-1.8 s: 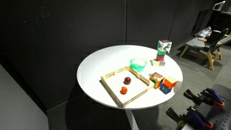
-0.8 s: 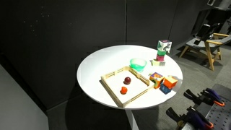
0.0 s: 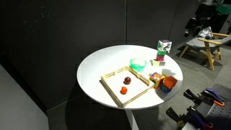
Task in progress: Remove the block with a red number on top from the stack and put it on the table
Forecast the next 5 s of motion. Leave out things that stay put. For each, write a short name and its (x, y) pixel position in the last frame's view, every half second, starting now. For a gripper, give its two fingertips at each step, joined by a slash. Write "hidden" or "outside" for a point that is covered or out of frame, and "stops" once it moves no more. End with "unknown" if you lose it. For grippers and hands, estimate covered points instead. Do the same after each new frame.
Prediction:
gripper: (195, 36)/(186, 37) (190, 35)/(180, 36) (186, 36)/(176, 37) (182, 37)/(171, 38) (177, 37)/(167, 37) (174, 37)/(164, 38) (172, 38)/(162, 39) (171, 40)/(161, 41) (171, 41)/(161, 42) (171, 42)/(161, 43) (169, 43)/(163, 44)

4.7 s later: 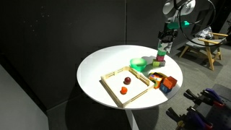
large white patterned block: (165, 46) (165, 46) (166, 45) (167, 43) (169, 42) (172, 46) (173, 50) (173, 54) (173, 56) (172, 59) (172, 61)
gripper: (171, 42)/(161, 43) (168, 43)/(163, 44) (167, 42)/(165, 42) (169, 38)/(167, 39) (172, 39)/(170, 40) (173, 44)/(172, 44) (174, 48)/(173, 49) (174, 52)/(174, 52) (174, 54)/(174, 54) (173, 56)/(173, 57) (172, 58)/(173, 59)

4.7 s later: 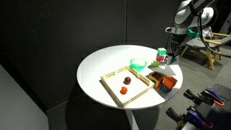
large white patterned block: (172, 60) (171, 61) (171, 63) (171, 64) (170, 66) (169, 67) (170, 69) stops
gripper: (172, 57)/(173, 58) (172, 58)/(173, 59) (172, 58)/(173, 59) (171, 62)/(172, 63) (169, 63)/(170, 64) (170, 64)/(171, 65) (170, 63)/(173, 67) (170, 62)/(173, 67) (171, 62)/(172, 67) (173, 61)/(171, 66) (175, 59)/(171, 63)

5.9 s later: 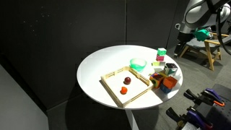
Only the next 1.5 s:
gripper: (179, 53)/(175, 58) (185, 52)/(181, 56) (192, 51)/(189, 55) (198, 48)/(195, 53)

